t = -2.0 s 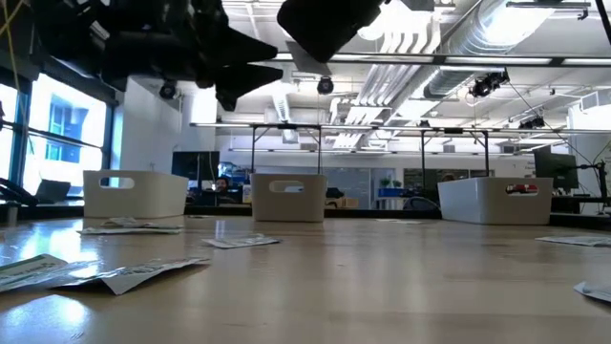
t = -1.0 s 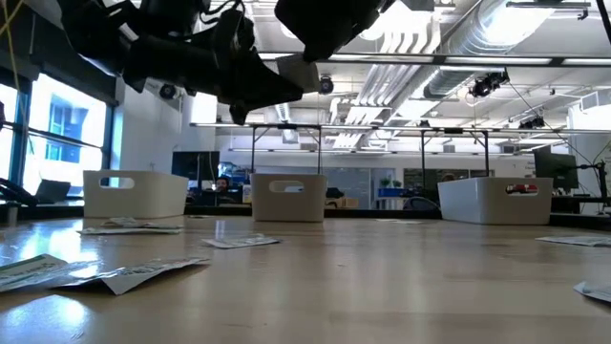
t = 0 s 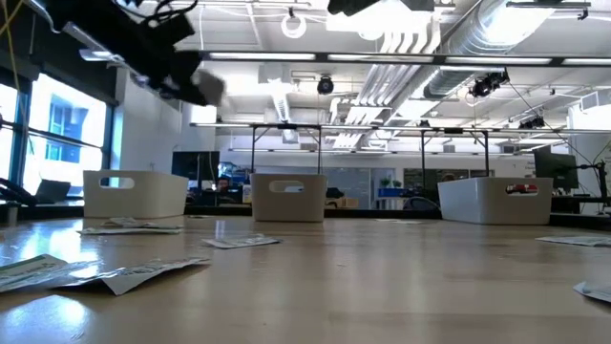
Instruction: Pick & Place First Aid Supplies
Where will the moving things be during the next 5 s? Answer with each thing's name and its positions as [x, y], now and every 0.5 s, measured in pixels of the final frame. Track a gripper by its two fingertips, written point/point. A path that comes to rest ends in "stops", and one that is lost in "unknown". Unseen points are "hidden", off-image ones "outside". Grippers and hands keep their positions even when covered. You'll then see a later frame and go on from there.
small white sachet: [207, 88] [157, 145] [152, 165] hidden hidden hidden hidden hidden hidden hidden hidden
small white sachet: [577, 241] [577, 241] [577, 241] [577, 241] [577, 241] [577, 241] [577, 241] [577, 241] [575, 240] [578, 240] [562, 238]
robot's left gripper: [205, 102]/[205, 102] [151, 147]/[151, 147] [142, 169]/[142, 169] [129, 179]/[131, 182] [141, 173]/[147, 177] [213, 139]/[217, 138] [220, 147]/[223, 145] [216, 155]/[218, 153] stops
robot's right gripper: [332, 15]/[345, 16] [335, 82]/[344, 82] [325, 84]/[335, 86] [325, 84]/[334, 86] [359, 93]/[362, 98] [536, 177]/[528, 179] [605, 215]/[594, 210] [574, 228]/[566, 224] [577, 232]/[569, 228] [569, 242]/[561, 238] [566, 247]/[566, 247]

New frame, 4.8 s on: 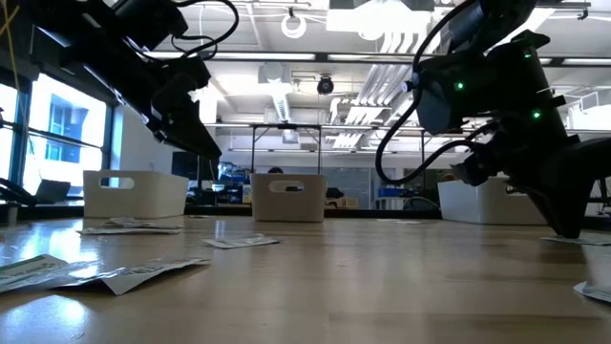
small white sachet: [579, 241] [535, 234] [346, 154] [313, 140] [294, 134] [275, 135] [232, 137] [190, 139] [162, 160] hidden hidden
robot's left gripper: [215, 155]/[218, 153] [225, 149]/[228, 145] [244, 123]/[245, 115] [272, 111]/[273, 100] [296, 136]/[300, 127] [293, 145]/[294, 144] [276, 133]/[276, 133] [191, 116]/[191, 116] [152, 160]/[152, 160] [148, 181]/[148, 181] [146, 185]/[149, 187]
robot's right gripper: [571, 247]/[565, 244] [531, 226]/[531, 226] [357, 153]/[357, 153] [313, 132]/[313, 132] [310, 137]/[310, 137] [306, 134]/[307, 134] [302, 103]/[309, 107] [301, 91]/[308, 96] stops

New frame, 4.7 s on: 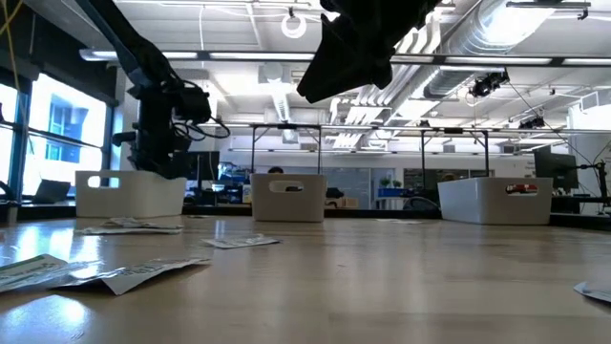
white plastic bin: [130, 194] [139, 194] [148, 194] [156, 194] [156, 194] [143, 194] stops
robot's left gripper: [147, 185]/[147, 186] [147, 178]/[152, 181] [179, 174]/[184, 175] [183, 168]/[187, 169] [207, 173]/[211, 172] [191, 176]/[195, 178] [195, 180]/[200, 180] [203, 196]/[207, 197] [204, 199]/[206, 201] [203, 206]/[201, 209] [208, 205]/[204, 209]
robot's right gripper: [299, 93]/[306, 99] [299, 94]/[306, 100] [323, 115]/[330, 117] [346, 148]/[352, 149] [349, 156]/[355, 156] stops

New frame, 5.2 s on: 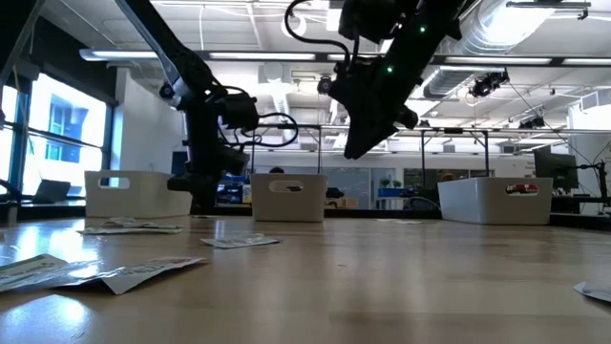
small glossy packet: [200, 217] [200, 217] [200, 218] [197, 221] [197, 225] [211, 227] [215, 227] stops
robot's left gripper: [208, 205]/[205, 209] [205, 206]/[202, 210] [197, 213]/[193, 216] [191, 218]/[185, 220] [190, 224]/[181, 226] [209, 211]/[200, 213] [208, 224]/[198, 229] [213, 223]/[203, 228] [222, 222]/[214, 225] [223, 218]/[216, 220] [227, 216]/[222, 218]

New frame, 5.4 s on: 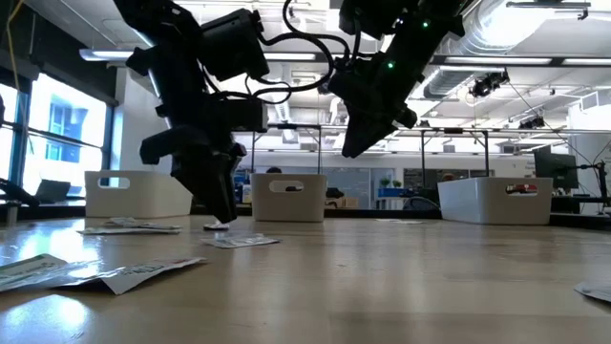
small glossy packet: [217, 226] [217, 226] [229, 225] [238, 220] [244, 212] [250, 205] [255, 200] [259, 198] [271, 187] [327, 130] [414, 132]
robot's left gripper: [229, 217]/[224, 219] [217, 235]/[214, 237] [221, 230]/[221, 230] [234, 194]/[234, 194] [238, 190]/[238, 190] [242, 187]/[242, 187] [247, 184]/[247, 184] [250, 182]/[250, 182] [250, 130]/[248, 128] [236, 121]/[237, 123] [248, 109]/[249, 110]
robot's right gripper: [344, 155]/[349, 156] [344, 155]/[349, 156] [344, 155]/[349, 155] [338, 150]/[343, 150] [291, 177]/[296, 174] [250, 193]/[261, 185] [244, 213]/[258, 203] [253, 211]/[255, 210] [273, 192]/[273, 192] [336, 129]/[336, 129] [418, 115]/[418, 115]

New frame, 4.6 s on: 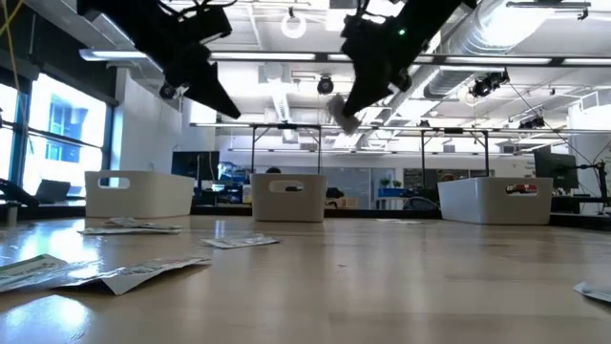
small glossy packet: [343, 114] [440, 138] hidden hidden hidden hidden hidden hidden hidden hidden hidden
flat white packet: [407, 222] [407, 222] [407, 222] [407, 222] [407, 222] [407, 222] [407, 222] [407, 222] [408, 222] [397, 226] [395, 226]
robot's left gripper: [235, 113]/[237, 115] [252, 120]/[253, 120] [247, 133]/[250, 132] stops
robot's right gripper: [344, 114]/[344, 115] [444, 133]/[444, 133] [479, 180]/[479, 180] [504, 174]/[510, 168] [447, 146]/[457, 143] [407, 169]/[417, 164] [411, 204]/[425, 201] [408, 209]/[417, 205] [414, 223]/[419, 215] [402, 225]/[406, 220] [376, 193]/[380, 184]

